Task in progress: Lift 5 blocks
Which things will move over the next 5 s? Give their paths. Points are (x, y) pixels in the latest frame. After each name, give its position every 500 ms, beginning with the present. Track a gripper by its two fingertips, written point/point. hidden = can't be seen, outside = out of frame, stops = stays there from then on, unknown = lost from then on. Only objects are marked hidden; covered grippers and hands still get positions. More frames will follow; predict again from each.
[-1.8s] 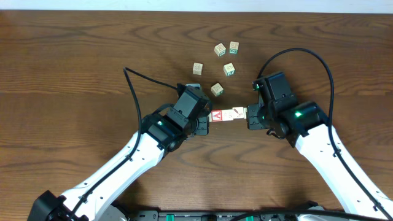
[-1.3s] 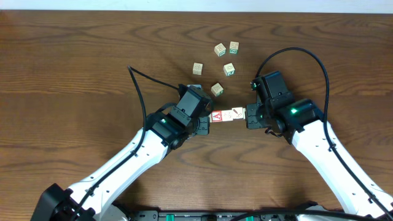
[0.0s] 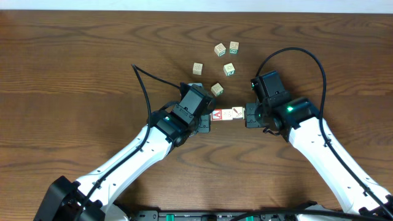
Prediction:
block with red letter A: (216, 115) (215, 114) (218, 114) (218, 113) (217, 113) (216, 112) (216, 115) (216, 116) (217, 117) (218, 120) (218, 123)
white block with faint markings: (227, 114) (225, 114) (228, 114) (228, 113) (226, 113) (226, 112) (225, 115) (226, 116) (227, 117) (227, 120) (227, 123)
block with hammer picture: (237, 112) (235, 112) (237, 112) (237, 111) (236, 111) (236, 110) (235, 113) (236, 115) (236, 117) (236, 120) (236, 123)
white block with faint markings: (247, 113) (245, 112) (247, 112) (247, 112) (246, 111) (246, 111) (245, 114) (245, 116) (246, 117) (245, 120) (245, 123)
robot's right gripper: (251, 114)/(251, 114) (247, 114)/(247, 114) (251, 114)/(251, 114) (251, 116)/(251, 116) (250, 114)/(250, 114) (248, 113)/(248, 113) (247, 115)/(247, 115) (248, 118)/(248, 118) (247, 120)/(247, 120) (249, 122)/(249, 122) (248, 125)/(248, 125)

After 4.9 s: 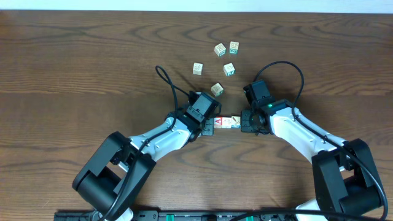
white block with faint markings: (209, 122) (210, 125) (211, 126) (211, 125) (215, 127) (218, 129) stops
block with red letter A: (218, 122) (219, 125) (220, 126) (220, 125) (224, 127) (227, 129) stops
white block with faint markings: (227, 123) (228, 126) (229, 127) (230, 125) (233, 128) (236, 129) stops
block with hammer picture: (236, 122) (237, 125) (238, 126) (238, 125) (242, 127) (245, 129) stops
white block with faint markings: (245, 123) (246, 126) (247, 127) (248, 125) (252, 128) (255, 130) stops
robot's left gripper: (204, 123)/(205, 123) (202, 125)/(205, 126) (194, 126)/(205, 127) (191, 125)/(205, 126) (194, 126)/(208, 127) (197, 127)/(211, 129) (186, 126)/(202, 129) (161, 112)/(179, 111) (146, 97)/(171, 93) (137, 88)/(159, 83) (108, 67)/(130, 55)
robot's right gripper: (248, 125)/(248, 125) (250, 129)/(253, 129) (253, 130)/(260, 130) (254, 126)/(264, 127) (257, 131)/(266, 132) (263, 135)/(273, 137) (265, 135)/(275, 136) (262, 104)/(281, 104) (260, 95)/(289, 96) stops

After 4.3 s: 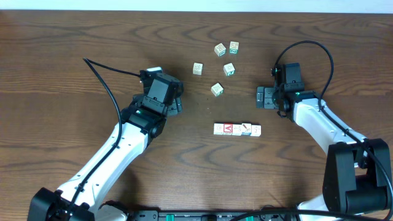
robot's left gripper: (145, 98)/(169, 94) (123, 69)/(144, 59) (82, 93)/(103, 80) (73, 118)/(92, 107) (78, 129)/(95, 118) (81, 135)/(99, 124) (82, 134)/(105, 122) stops
robot's right gripper: (261, 95)/(289, 96) (261, 95)/(289, 96) (261, 95)/(289, 95) (261, 95)/(289, 96) (261, 95)/(289, 96) (261, 95)/(289, 95) (261, 95)/(289, 95) (266, 88)/(296, 90) (284, 107)/(317, 111) (294, 116)/(329, 121) (294, 123)/(329, 127)

